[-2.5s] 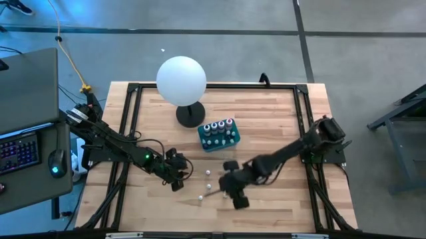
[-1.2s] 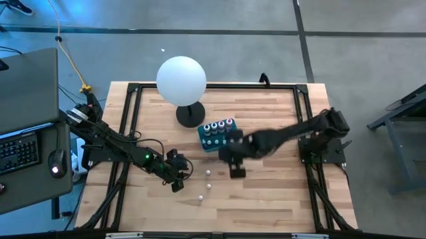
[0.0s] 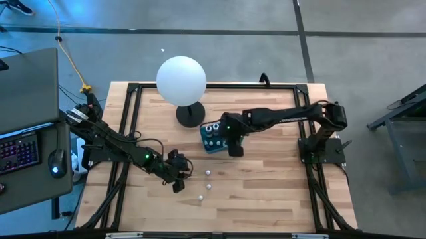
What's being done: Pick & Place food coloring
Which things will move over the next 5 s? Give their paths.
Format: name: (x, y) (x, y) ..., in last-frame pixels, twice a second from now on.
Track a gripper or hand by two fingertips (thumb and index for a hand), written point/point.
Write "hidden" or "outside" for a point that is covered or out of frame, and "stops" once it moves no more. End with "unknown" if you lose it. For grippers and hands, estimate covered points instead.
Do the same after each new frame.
small white-capped food coloring bottle: (208, 173) (208, 173) hidden hidden hidden hidden hidden (228, 145) stops
small white-capped food coloring bottle: (209, 187) (209, 187) (209, 187) (209, 187) (209, 187) (209, 187) (209, 187) (209, 187) (209, 187) (210, 182) (213, 170)
robot's left gripper: (190, 171)/(191, 175) (201, 167)/(201, 172) (210, 172)/(210, 177) (216, 171)/(216, 173) (226, 141)/(226, 145) (224, 140)/(225, 145) (212, 159)/(213, 164) (185, 176)/(184, 182) (177, 191)/(177, 196) stops
robot's right gripper: (226, 144)/(225, 138) (237, 173)/(236, 167) (238, 179)/(237, 173) (238, 178)/(238, 173) (237, 179)/(237, 173) (237, 177)/(237, 171) (237, 177)/(237, 171) (235, 178)/(235, 172) (218, 189)/(217, 181) (208, 189)/(207, 179) (210, 184)/(209, 182)

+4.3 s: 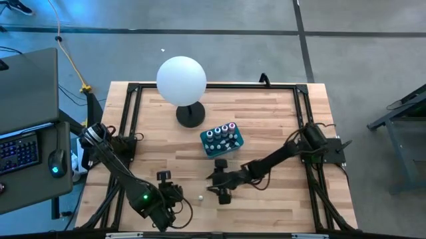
small white-capped food coloring bottle: (209, 187) (212, 175) (217, 160) (227, 139) (228, 139) hidden hidden (232, 144) stops
robot's left gripper: (176, 189)/(177, 195) (177, 189)/(178, 195) (180, 189)/(180, 195) (195, 192)/(196, 197) (199, 194)/(198, 199) (203, 197)/(202, 202) (207, 193)/(207, 198) (204, 200)/(204, 202) (195, 187)/(194, 194) (194, 189)/(193, 196) (184, 186)/(185, 193)
robot's right gripper: (207, 189)/(207, 179) (208, 189)/(207, 184) (221, 149)/(222, 146) (224, 143)/(226, 140) (224, 145)/(226, 141) (225, 146)/(226, 142) (225, 152)/(225, 148) (230, 157)/(230, 153) (232, 163)/(232, 158) stops

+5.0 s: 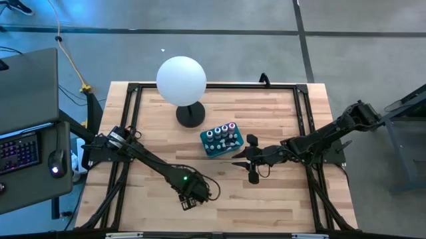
robot's left gripper: (184, 186)/(185, 193) (188, 188)/(190, 195) (188, 187)/(188, 192) (189, 187)/(189, 189) (209, 174)/(209, 176) (228, 141)/(228, 143) (223, 142)/(225, 147) (216, 139)/(217, 145) (176, 130)/(178, 137) (150, 122)/(152, 128) (173, 143)/(172, 150)
robot's right gripper: (232, 163)/(232, 158) (233, 164)/(232, 159) (233, 164)/(232, 160) (232, 164)/(232, 159) (235, 171)/(235, 166) (258, 182)/(258, 178) (256, 185)/(257, 180) (251, 184)/(250, 179) (269, 178)/(266, 173) (285, 167)/(281, 161) (284, 162)/(280, 157)

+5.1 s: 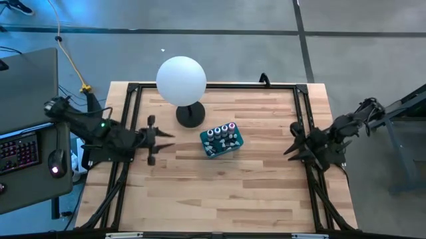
robot's left gripper: (174, 138)/(174, 144) (176, 130)/(176, 136) (166, 135)/(167, 141) (167, 139)/(167, 145) stops
robot's right gripper: (287, 160)/(284, 155) (292, 157)/(289, 152) (291, 158)/(288, 153) (290, 155)/(287, 150) (282, 162)/(279, 157) (277, 165)/(275, 160) (276, 164)/(274, 159) (276, 164)/(274, 160) (276, 164)/(274, 160) (276, 164)/(274, 160) (271, 153)/(270, 148)

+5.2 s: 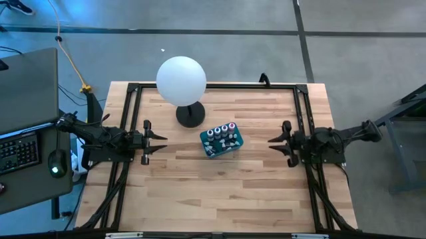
human hand: outside outside outside outside outside outside outside outside outside (35, 179)/(42, 165) (43, 165)/(54, 161)

